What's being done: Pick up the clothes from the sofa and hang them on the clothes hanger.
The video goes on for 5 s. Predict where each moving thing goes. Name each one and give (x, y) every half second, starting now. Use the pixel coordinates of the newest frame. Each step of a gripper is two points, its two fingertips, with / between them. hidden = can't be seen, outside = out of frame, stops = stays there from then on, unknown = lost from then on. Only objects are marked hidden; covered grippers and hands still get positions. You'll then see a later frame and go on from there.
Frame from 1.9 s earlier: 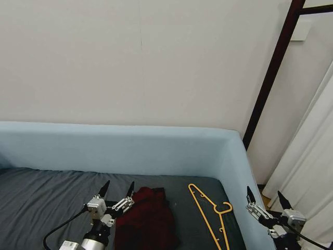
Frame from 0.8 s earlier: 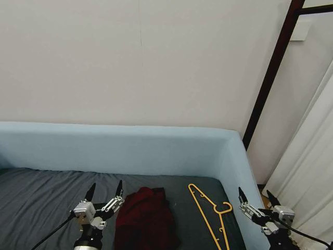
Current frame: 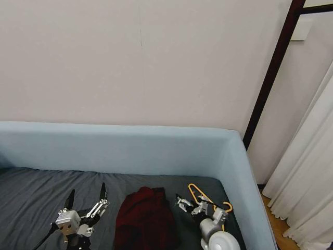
dark red shirt: (146, 223) (146, 223) (146, 223) (146, 223) (146, 222) (152, 216) (173, 187) (179, 193) (185, 200) (190, 212) (191, 216)
robot's left gripper: (75, 191)/(102, 185) (69, 195)/(98, 188) (64, 197)/(94, 189) (69, 197)/(97, 189) (70, 198)/(98, 190) (69, 199)/(96, 190) (63, 199)/(90, 188) (61, 199)/(89, 188) (61, 201)/(88, 191) (42, 206)/(70, 197) (42, 206)/(70, 196)
robot's right gripper: (192, 201)/(179, 194) (176, 200)/(163, 192) (166, 207)/(155, 201) (162, 208)/(158, 206) (162, 207)/(162, 207) (162, 176)/(162, 176) (168, 112)/(168, 112) (200, 47)/(200, 47) (194, 142)/(194, 142) (178, 222)/(178, 222) (175, 234)/(167, 234)

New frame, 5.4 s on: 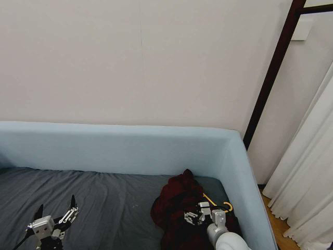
dark red shirt: (191, 216) (191, 216) (191, 216) (191, 216) (191, 216) (190, 199) (198, 166) (230, 131) (212, 185) (198, 219) (189, 222)
robot's left gripper: (43, 206)/(71, 197) (43, 207)/(71, 198) (42, 208)/(71, 199) (43, 209)/(72, 199) (46, 209)/(74, 199) (47, 207)/(75, 197) (51, 204)/(78, 194) (53, 200)/(80, 191) (46, 202)/(74, 193) (34, 211)/(64, 203) (41, 213)/(70, 205)
robot's right gripper: (199, 208)/(184, 209) (203, 208)/(186, 208) (199, 218)/(186, 218) (191, 219)/(186, 219) (189, 219)/(188, 219) (194, 171)/(193, 171) (219, 109)/(219, 109) (260, 30)/(260, 30) (193, 115)/(193, 115) (152, 201)/(151, 201) (138, 234)/(131, 236)

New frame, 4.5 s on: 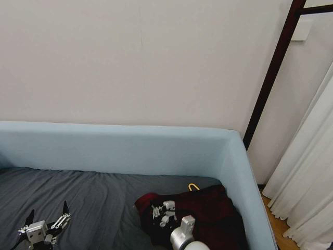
dark red shirt: (198, 219) (189, 222) stops
robot's left gripper: (34, 211)/(64, 203) (41, 213)/(70, 205) (72, 211)/(96, 209) (118, 220)/(132, 234) (115, 234)/(133, 239) (124, 232)/(140, 236) (132, 235)/(143, 237) (128, 232)/(130, 232) (131, 237)/(132, 237) (139, 248)/(148, 243) (135, 247)/(152, 238)
robot's right gripper: (152, 201)/(151, 201) (138, 234)/(131, 236) (161, 182)/(147, 183) (184, 175)/(169, 174) (185, 179)/(169, 178) (186, 184)/(171, 184) (188, 185)/(172, 184) (188, 185)/(173, 185) (189, 186)/(173, 186) (190, 188)/(174, 188) (191, 189)/(175, 190)

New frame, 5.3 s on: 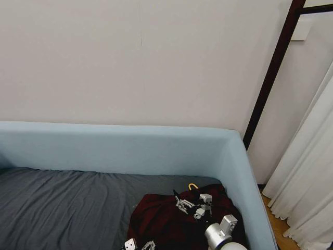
dark red shirt: (188, 223) (185, 220) (182, 216) (176, 213) (166, 210) (156, 207) (148, 211) (146, 212) stops
robot's left gripper: (138, 247)/(152, 238) (137, 241)/(141, 238) (125, 214)/(125, 214) (134, 153)/(134, 153) (158, 89)/(158, 89) (149, 123)/(150, 123) (138, 208)/(138, 208) (118, 197)/(125, 201) (105, 213)/(123, 214) (106, 235)/(126, 233) (118, 237)/(135, 232)
robot's right gripper: (191, 190)/(175, 191) (192, 191)/(176, 191) (191, 191)/(176, 191) (194, 190)/(179, 188) (200, 187)/(185, 185) (199, 188)/(184, 185) (199, 193)/(183, 191) (196, 195)/(180, 193) stops

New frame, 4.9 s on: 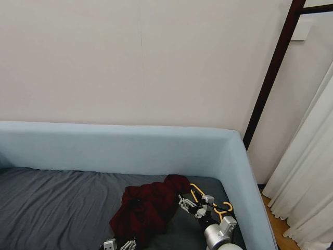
dark red shirt: (146, 213) (146, 213) (146, 213) (146, 213) (146, 213) (146, 213) (146, 213) (145, 209) (147, 186) (148, 158) (148, 160)
robot's left gripper: (117, 236)/(134, 232) (123, 234)/(135, 230) (126, 229)/(129, 228) (123, 224)/(123, 224) (119, 225)/(119, 225) (118, 225)/(118, 225) (118, 225)/(118, 225) (117, 221)/(117, 221) (113, 159)/(113, 159) (90, 76)/(90, 76) (99, 80)/(99, 80)
robot's right gripper: (195, 192)/(179, 190) (195, 193)/(179, 191) (196, 194)/(180, 192) (181, 217)/(167, 212) (172, 223)/(160, 217) (167, 228)/(155, 222) (161, 226)/(156, 223) (161, 217)/(160, 217) (168, 163)/(168, 163) (198, 64)/(198, 64) (200, 108)/(200, 108)

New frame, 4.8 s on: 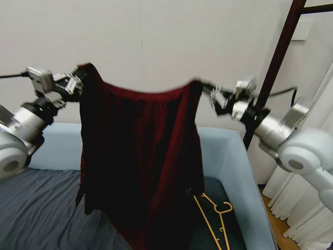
dark red shirt: (144, 158) (154, 162) (158, 168) (151, 159) (146, 154) (149, 187) (152, 214) (150, 215) stops
robot's left gripper: (88, 65)/(88, 65) (105, 94)/(106, 94) (107, 108)/(107, 108) (86, 83)/(87, 83) (98, 87)/(98, 87) (103, 160)/(104, 160) (109, 180)/(109, 180) (111, 175)/(111, 175) (109, 174)/(109, 174) (108, 172)/(108, 172) (110, 171)/(110, 171)
robot's right gripper: (198, 80)/(198, 80) (204, 116)/(204, 116) (203, 125)/(203, 125) (209, 89)/(209, 89) (205, 89)/(205, 89) (196, 162)/(196, 162) (186, 184)/(183, 185) (224, 211)/(212, 213) (230, 219)/(213, 221) (229, 218)/(215, 218) (225, 219)/(220, 220)

